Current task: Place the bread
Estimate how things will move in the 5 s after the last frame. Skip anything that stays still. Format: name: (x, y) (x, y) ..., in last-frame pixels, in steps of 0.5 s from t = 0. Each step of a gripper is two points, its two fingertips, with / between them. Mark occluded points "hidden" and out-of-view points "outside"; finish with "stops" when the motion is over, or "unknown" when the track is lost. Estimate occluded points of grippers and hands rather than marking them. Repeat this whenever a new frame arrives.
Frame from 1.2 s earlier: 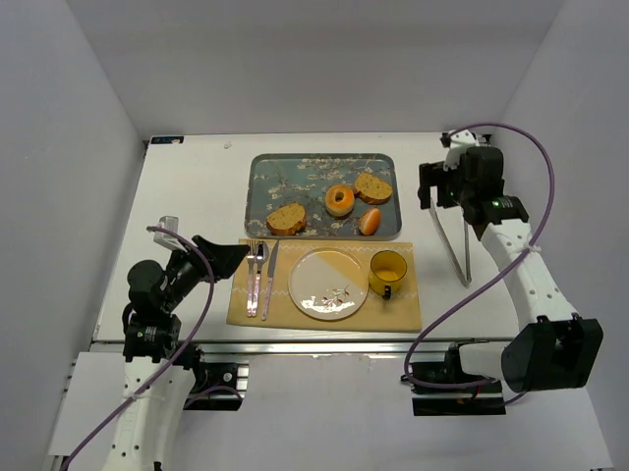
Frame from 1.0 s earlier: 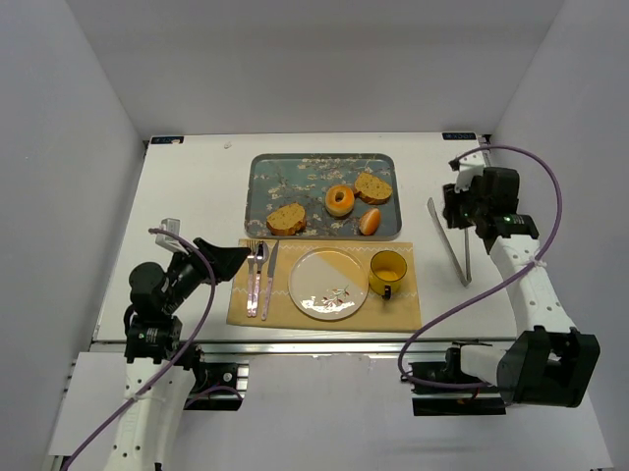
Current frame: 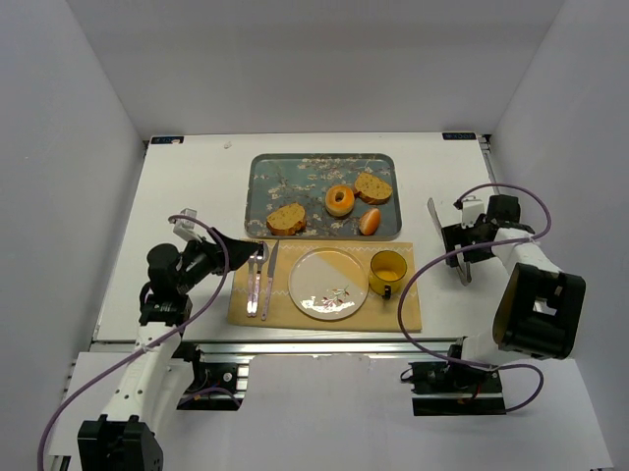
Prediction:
metal tongs: (455, 241) (455, 241) (455, 241) (454, 241) (437, 219) (417, 190) (340, 207) (322, 226) stops
robot's left gripper: (243, 247)/(257, 244) (244, 246)/(257, 242) (244, 247)/(257, 243) (242, 248)/(256, 245) (239, 249)/(253, 247) (235, 248)/(249, 246) (225, 254)/(241, 253) stops
robot's right gripper: (448, 262)/(476, 255) (448, 261)/(473, 255) (448, 257)/(472, 251) (448, 256)/(468, 251) (453, 254)/(458, 253) (420, 206)/(424, 204) (344, 221)/(347, 213) (329, 235)/(332, 225) stops

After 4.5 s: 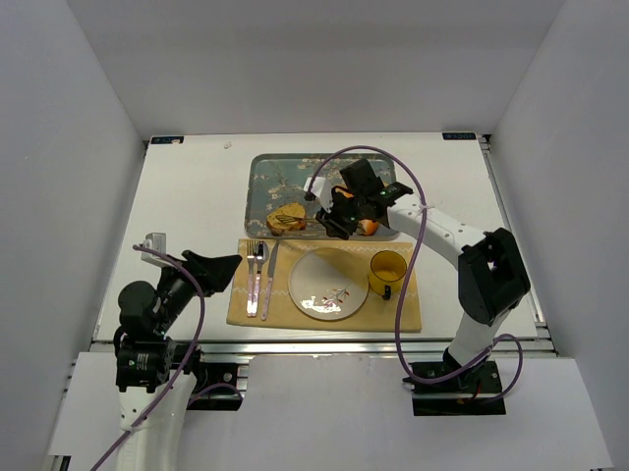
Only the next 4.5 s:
metal tongs: (320, 224) (320, 226) (321, 221) (336, 235) (356, 269) (361, 282) (356, 271) (412, 208) (429, 222) (444, 235)
bread slice: (286, 218) (285, 217) (282, 208) (292, 220) (312, 256) (319, 273) stops
robot's right gripper: (328, 234)/(332, 223) (329, 233)/(332, 226) (326, 228)/(328, 223) (349, 238)/(351, 232) (372, 279)/(373, 273) (374, 289)/(376, 278) (370, 280)/(372, 271) (429, 211)/(433, 209) (449, 245)/(455, 245) (438, 249)/(463, 251)

